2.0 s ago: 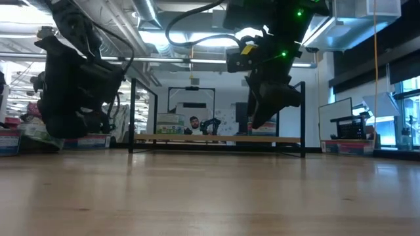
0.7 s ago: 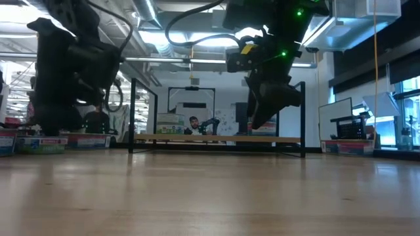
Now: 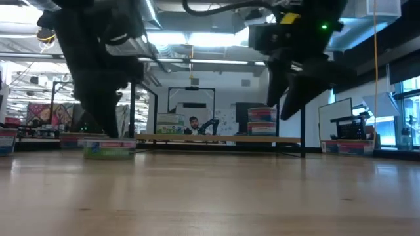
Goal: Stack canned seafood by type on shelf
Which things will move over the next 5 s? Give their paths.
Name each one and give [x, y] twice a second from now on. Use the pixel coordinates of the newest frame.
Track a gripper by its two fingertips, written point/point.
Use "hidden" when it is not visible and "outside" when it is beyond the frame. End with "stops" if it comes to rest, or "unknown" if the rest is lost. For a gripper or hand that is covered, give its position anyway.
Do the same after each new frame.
green tuna can: [110, 149] [156, 153] [174, 153] stops
robot's left gripper: [114, 138]/[114, 138] [154, 148]/[154, 148] [158, 111]/[157, 111] [160, 114]/[159, 114] [157, 122]/[156, 121] [153, 129]/[152, 129] [155, 123]/[154, 123] [153, 136]/[153, 136] [146, 146]/[146, 147] [144, 149]/[144, 149] [143, 150]/[142, 150]
robot's right gripper: [282, 119]/[269, 106] [300, 131]/[284, 116] [293, 128]/[279, 114] [261, 114]/[252, 102] [203, 100]/[198, 86] [191, 106]/[188, 92] [191, 106]/[188, 92] [197, 113]/[193, 98] [201, 138]/[193, 118] [197, 145]/[187, 120] [198, 157]/[186, 131]

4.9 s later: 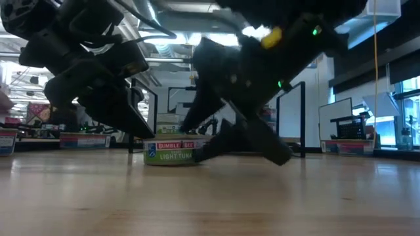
green tuna can: [173, 151] [172, 149] [172, 148] [171, 141] [172, 137] [174, 115] [173, 96] [167, 104] [161, 115] [159, 118] [159, 119]
robot's left gripper: [144, 149]/[143, 150] [143, 150]/[141, 150] [144, 149]/[143, 149] [145, 148]/[144, 148] [147, 133]/[146, 133] [126, 111]/[125, 111] [113, 112]/[113, 111] [112, 112]/[111, 112] [109, 116]/[108, 116] stops
robot's right gripper: [197, 157]/[185, 130] [196, 160]/[182, 133] [192, 165]/[178, 138] [181, 156]/[174, 137] [180, 149]/[175, 134] [180, 125]/[176, 113] [174, 97]/[174, 89] [168, 103]/[172, 98] [159, 115]/[162, 109] [159, 121]/[163, 112] [158, 124]/[164, 112]

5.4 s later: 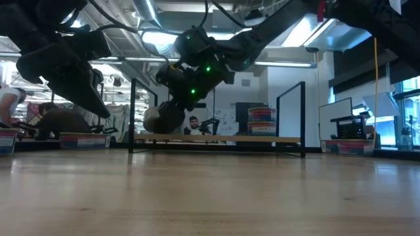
green tuna can: hidden hidden hidden hidden hidden hidden hidden hidden hidden [1, 155] [14, 156]
robot's left gripper: [108, 116]/[107, 116] [108, 116]/[107, 116] [108, 116]/[107, 116] [116, 109]/[110, 108] [93, 85]/[66, 76] outside outside outside outside [34, 131]/[20, 132] outside
robot's right gripper: [159, 123]/[167, 112] [157, 123]/[166, 115] [161, 99]/[167, 91] [168, 107]/[170, 99] [198, 130]/[200, 115] [218, 135]/[225, 120] [193, 116]/[211, 114] [186, 105]/[207, 110] [192, 111]/[207, 111] [192, 113]/[202, 104] [186, 108]/[197, 102]

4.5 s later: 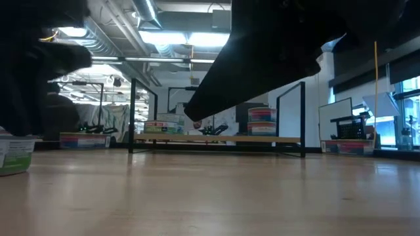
green tuna can: [1, 155] [14, 156] [28, 157] [89, 156] [146, 156] [166, 154] [163, 153] [161, 151] stops
robot's left gripper: [34, 131]/[20, 132] outside outside [116, 138]/[110, 137] [165, 131]/[162, 129] [150, 115]/[148, 113] [144, 141]/[140, 141] [131, 150]/[127, 150] stops
robot's right gripper: [192, 113]/[202, 104] [186, 108]/[197, 102] [197, 125]/[200, 107] [259, 153]/[245, 123] [290, 149]/[268, 120] [249, 138]/[234, 115] [231, 156]/[220, 136] [195, 133]/[189, 112] [197, 158]/[180, 122] [195, 168]/[176, 129] [185, 173]/[169, 136]

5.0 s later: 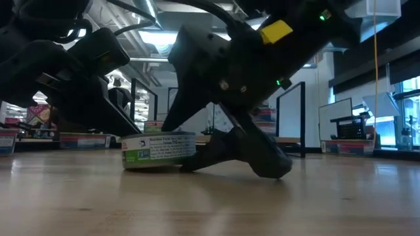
green tuna can: [159, 150] [155, 145] [157, 127] [171, 103] [167, 93] [165, 102] [163, 105] [161, 108] [160, 110] stops
robot's left gripper: [131, 150]/[126, 150] [131, 149]/[127, 149] [120, 120]/[115, 118] [91, 126]/[87, 125] [93, 125]/[89, 124] [99, 123]/[96, 123] stops
robot's right gripper: [185, 173]/[169, 136] [174, 163]/[164, 139] [172, 129]/[168, 114] [178, 104]/[178, 94] [173, 94]/[175, 87] [169, 103]/[172, 96] [167, 110]/[170, 103] [166, 114]/[169, 103] [167, 115]/[172, 100] [172, 116]/[175, 100] [175, 118]/[177, 102]

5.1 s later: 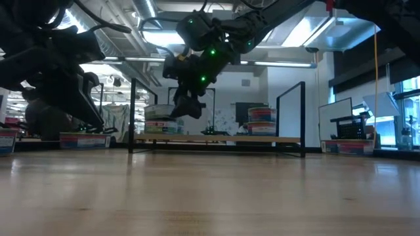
blue and pink seafood can: hidden hidden hidden hidden hidden hidden hidden hidden hidden [375, 155] [328, 154]
robot's left gripper: [101, 123]/[99, 124] [101, 124]/[99, 124] [102, 123]/[99, 123] [113, 118]/[109, 116] [129, 108]/[123, 101] [141, 120]/[133, 116] [143, 124]/[136, 121] stops
robot's right gripper: [174, 115]/[177, 99] [179, 117]/[180, 100] [196, 114]/[200, 104] [227, 110]/[223, 99] [313, 101]/[305, 85] outside outside outside outside [359, 141]/[375, 148] [306, 140]/[317, 147]

